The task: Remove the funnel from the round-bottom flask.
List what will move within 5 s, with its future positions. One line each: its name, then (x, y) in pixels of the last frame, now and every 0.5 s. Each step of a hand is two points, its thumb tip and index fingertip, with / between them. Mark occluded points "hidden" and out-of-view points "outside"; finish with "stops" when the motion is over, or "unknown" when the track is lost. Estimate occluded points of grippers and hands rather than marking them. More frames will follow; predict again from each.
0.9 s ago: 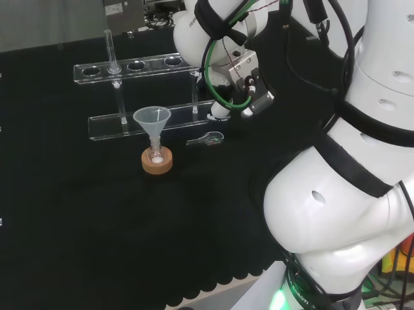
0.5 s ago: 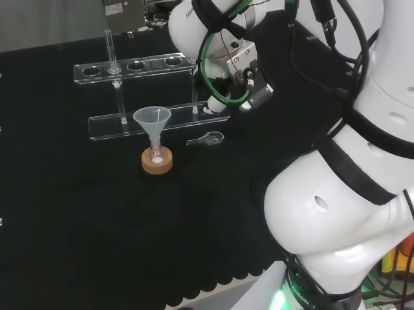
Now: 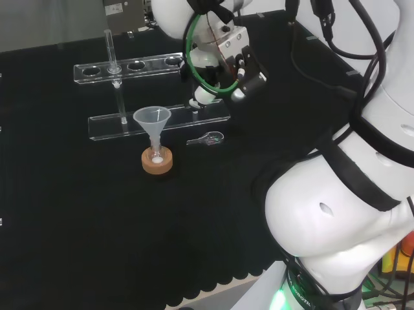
translucent plastic funnel: (153, 123) (153, 123) (153, 123) (153, 123) (153, 123) (153, 123) (153, 123) (153, 123) (153, 123) (153, 120) (151, 110)
black and white robot hand: (192, 105)/(184, 74) (169, 111)/(162, 76) (146, 116)/(140, 78) (145, 122)/(134, 84) (148, 125)/(136, 89) (150, 129)/(137, 93) (153, 133)/(138, 100) (156, 137)/(140, 106) (156, 137)/(142, 109) (156, 134)/(144, 108) (156, 125)/(143, 99)

